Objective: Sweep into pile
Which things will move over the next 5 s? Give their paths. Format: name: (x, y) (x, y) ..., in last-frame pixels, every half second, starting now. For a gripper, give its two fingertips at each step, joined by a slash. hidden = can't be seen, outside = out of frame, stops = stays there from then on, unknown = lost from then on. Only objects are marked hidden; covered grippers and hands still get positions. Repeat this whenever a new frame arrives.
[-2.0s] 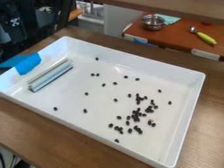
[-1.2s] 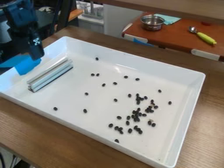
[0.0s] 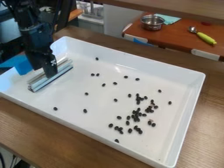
silver aluminium bar: (50, 75) (52, 76) (60, 82) (68, 88) (84, 96) (101, 106) (118, 115) (112, 105) (90, 84) (69, 62) (55, 53)
dark coffee beans: (131, 110) (131, 110) (131, 110) (131, 110) (133, 112) (134, 114) (136, 116) stops
black robot gripper: (52, 76)/(37, 69) (52, 85)/(41, 78) (58, 91)/(49, 85) (65, 98)/(56, 92) (80, 109)/(71, 101) (97, 120)/(87, 112) (114, 132)/(104, 122) (108, 121)/(98, 112) (87, 97)/(77, 89) (66, 72)/(57, 65) (53, 61)/(44, 55)

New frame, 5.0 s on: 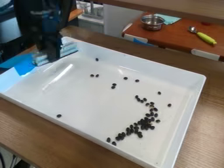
silver aluminium bar: (55, 53) (60, 59) (66, 60) (75, 65) (91, 74) (105, 78) (121, 83) (136, 89) (148, 100) (142, 93) (124, 74)
dark coffee beans: (136, 117) (136, 117) (136, 117) (136, 117) (137, 117) (137, 118) (138, 118) (140, 120) (142, 124) (144, 128) (145, 131)
black robot gripper: (53, 61)/(44, 55) (60, 66)/(50, 60) (66, 67)/(56, 61) (74, 73)/(64, 68) (89, 82)/(79, 77) (104, 87)/(94, 82) (118, 92)/(109, 86) (132, 99)/(123, 92) (144, 112)/(134, 103) (137, 105)/(128, 97) (118, 85)/(109, 78)

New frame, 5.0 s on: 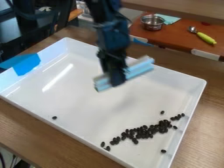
silver aluminium bar: (124, 74) (73, 58) (56, 72) (59, 83) (66, 92) (75, 101) (92, 109) (113, 119) (131, 127) (125, 113) (119, 98)
dark coffee beans: (145, 131) (145, 131) (145, 131) (145, 131) (145, 130) (145, 130) (146, 129) (147, 130) (149, 132) (154, 133) (159, 135)
black robot gripper: (118, 85)/(109, 78) (68, 71)/(59, 63) (53, 83)/(43, 76) (57, 95)/(47, 87) (63, 104)/(53, 96) (72, 114)/(62, 105) (90, 121)/(80, 114) (111, 133)/(100, 125) (130, 144)/(117, 134) (125, 127)/(111, 119) (119, 111)/(106, 104)

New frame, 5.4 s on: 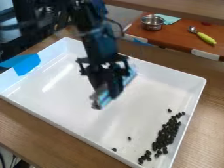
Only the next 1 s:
silver aluminium bar: (114, 87) (79, 74) (58, 72)
black robot gripper: (115, 98)/(101, 92) (79, 83)/(66, 77) (57, 76)/(44, 72)

